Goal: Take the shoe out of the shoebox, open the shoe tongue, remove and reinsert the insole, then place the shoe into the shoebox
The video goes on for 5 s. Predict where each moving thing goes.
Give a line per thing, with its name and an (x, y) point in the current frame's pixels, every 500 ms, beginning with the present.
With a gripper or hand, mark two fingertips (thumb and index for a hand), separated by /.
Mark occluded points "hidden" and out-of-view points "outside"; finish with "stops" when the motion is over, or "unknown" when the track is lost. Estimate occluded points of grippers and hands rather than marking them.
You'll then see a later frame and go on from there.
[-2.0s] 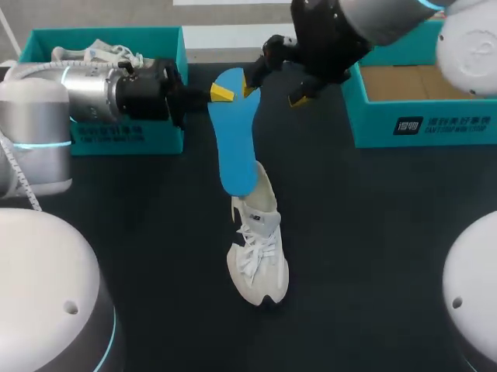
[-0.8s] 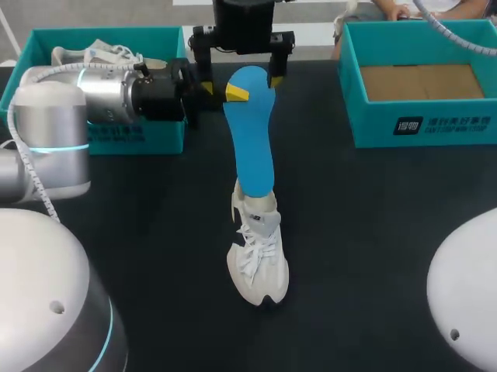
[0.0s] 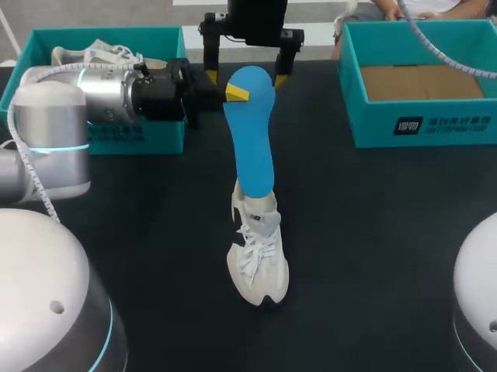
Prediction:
blue and black insole: (252, 128) (252, 128) (252, 128) (252, 128) (252, 128) (252, 126) (250, 111) (246, 88) (244, 81) (242, 73) (241, 71)
robot's left gripper: (248, 103)/(247, 100) (248, 103)/(247, 100) (248, 103)/(247, 100) (248, 103)/(247, 100) (248, 103)/(247, 100) (248, 103)/(247, 100) (246, 88)/(246, 86) (242, 69)/(242, 69) (242, 73)/(242, 74) (236, 75)/(236, 77) (237, 75)/(237, 78)
robot's right gripper: (218, 85)/(270, 87) (245, 83)/(294, 94) (276, 80)/(314, 101) (290, 84)/(316, 109) (308, 91)/(321, 120) (311, 92)/(314, 122) stops

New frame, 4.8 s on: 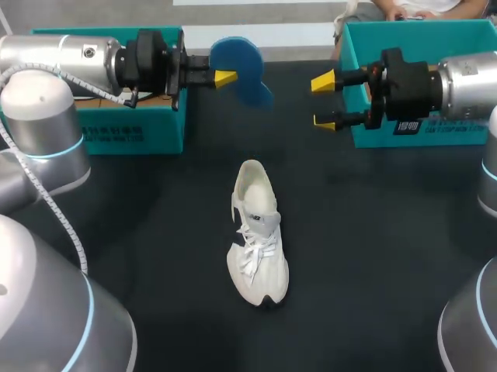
blue and black insole: (241, 71) (241, 72) (241, 77) (252, 86) (263, 94) (273, 97) (276, 99) (276, 101) (279, 90) (281, 84) (274, 95)
human hand on the left: (407, 13)/(394, 21) (408, 13)/(395, 21) (408, 13)/(396, 21) (407, 13)/(396, 21) (406, 12)/(395, 21) (405, 12)/(395, 21) (405, 12)/(395, 21) (403, 14)/(395, 21) (406, 13)/(396, 21) (408, 13)/(398, 21) (414, 9)/(408, 19)
robot's left gripper: (237, 74)/(236, 77) (237, 77)/(237, 80) (237, 81)/(236, 84) (244, 100)/(244, 102) (258, 105)/(257, 107) (271, 108)/(271, 110) (271, 109)/(271, 111) (271, 109)/(272, 112) (257, 97)/(255, 126) (237, 110)/(232, 155) (237, 121)/(229, 165)
robot's right gripper: (311, 92)/(313, 122) (310, 92)/(313, 122) (310, 92)/(313, 122) (296, 94)/(301, 124) (275, 106)/(277, 124) (271, 109)/(272, 118) (276, 110)/(277, 116) (276, 115)/(276, 116) (281, 109)/(282, 110) (281, 112)/(281, 112) (282, 114)/(282, 114)

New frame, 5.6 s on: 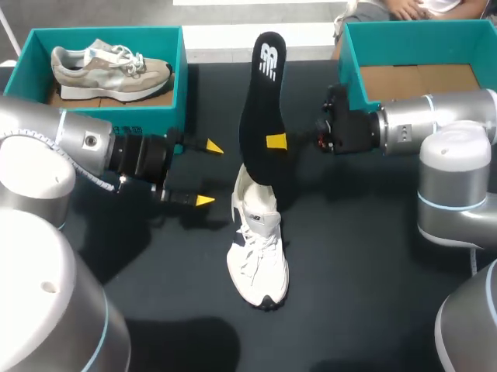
blue and black insole: (263, 112) (259, 117) (248, 129) (248, 132) (251, 140) (251, 149) (251, 159) (252, 164) (253, 169) (253, 173) (254, 179)
robot's left gripper: (220, 159)/(213, 200) (211, 176)/(207, 216) (213, 182)/(211, 220) (218, 172)/(216, 210) (224, 171)/(223, 209) (230, 169)/(227, 207) stops
robot's right gripper: (266, 145)/(266, 145) (263, 150)/(263, 150) (252, 159)/(252, 159) (251, 162)/(251, 162) (254, 170)/(255, 169) (254, 177)/(255, 176) (255, 188)/(255, 187) (254, 188)/(254, 187) (251, 180)/(251, 175) (253, 193)/(253, 193) (251, 195)/(252, 193)

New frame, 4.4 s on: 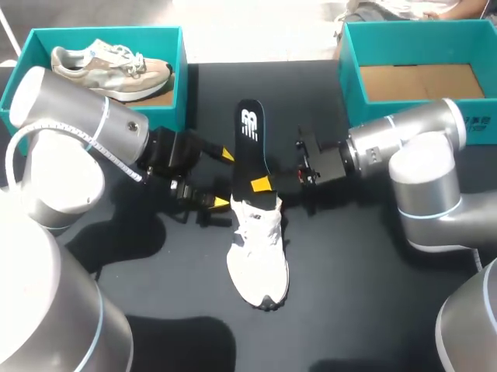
blue and black insole: (253, 172) (254, 178) (253, 183) (252, 199) (254, 200) (256, 218) (256, 225) (257, 232) (257, 227) (256, 222) (256, 220)
robot's right gripper: (252, 189)/(253, 188) (252, 198)/(253, 197) (248, 189)/(248, 188) (248, 206)/(248, 206) (248, 186)/(248, 185) (250, 208)/(250, 207) (248, 188)/(248, 185) (251, 206)/(251, 206) (250, 200)/(251, 197) (252, 190)/(253, 188) (250, 176)/(251, 176)

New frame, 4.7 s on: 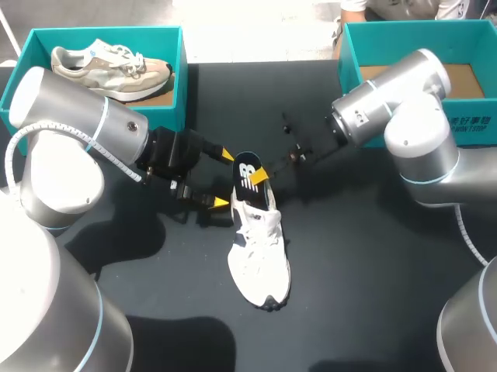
blue and black insole: (256, 219) (257, 220) (257, 221) (257, 222) (257, 224) (257, 227) (257, 231) (257, 236) stops
robot's right gripper: (252, 185)/(252, 185) (251, 178)/(252, 178) (252, 196)/(255, 195) (254, 204)/(254, 204) (256, 213)/(256, 213) (251, 211)/(255, 210) (252, 195)/(254, 195) (250, 212)/(250, 212) (242, 204)/(248, 203) (234, 191)/(239, 190) (239, 192)/(240, 192)

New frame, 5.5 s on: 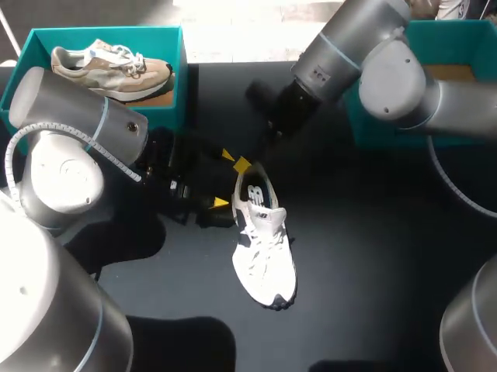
robot's left gripper: (231, 168)/(226, 205) (231, 168)/(226, 205) (232, 172)/(224, 209) (196, 149)/(185, 188) (167, 133)/(157, 173) (162, 135)/(154, 175) stops
robot's right gripper: (238, 175)/(243, 170) (253, 152)/(258, 150) (281, 165)/(281, 165) (278, 164)/(278, 164) (263, 181)/(263, 181) (257, 192)/(257, 192) (265, 198)/(265, 198) (267, 211)/(267, 211) (265, 216)/(265, 216) (259, 210)/(259, 210) (261, 202)/(261, 202)

